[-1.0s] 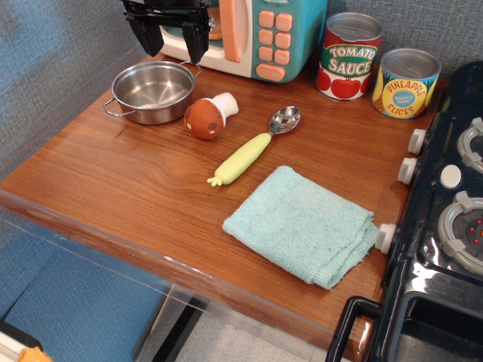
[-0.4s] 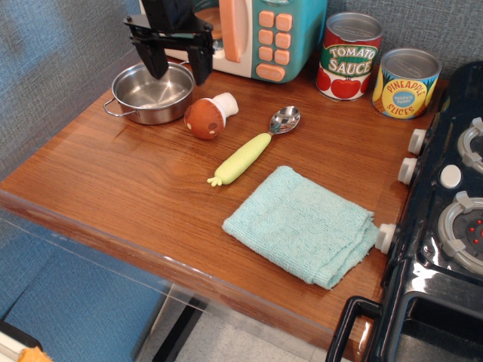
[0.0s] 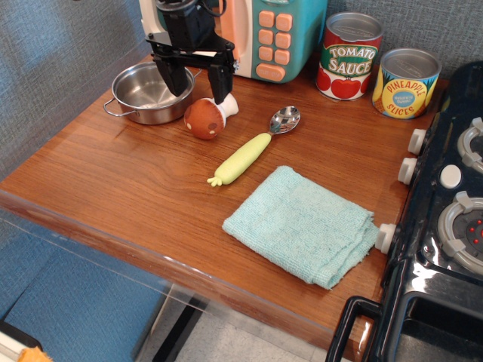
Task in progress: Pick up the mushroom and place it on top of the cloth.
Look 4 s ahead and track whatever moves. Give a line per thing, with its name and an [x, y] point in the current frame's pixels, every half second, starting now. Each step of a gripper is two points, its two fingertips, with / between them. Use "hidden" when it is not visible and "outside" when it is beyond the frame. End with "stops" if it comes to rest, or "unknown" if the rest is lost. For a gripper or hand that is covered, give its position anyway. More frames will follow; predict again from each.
plush mushroom with brown cap: [210, 116] [209, 116] [207, 115] [249, 103] [291, 91] [288, 150] [272, 186] [266, 203] [261, 219]
black robot gripper: [178, 94]/[219, 103] [183, 104]/[219, 111] [186, 112]/[211, 118] [223, 100]/[241, 106] [260, 87]/[272, 94] [255, 143]/[267, 151] [249, 159]/[272, 176] [229, 120]/[265, 141] [208, 81]/[257, 106]

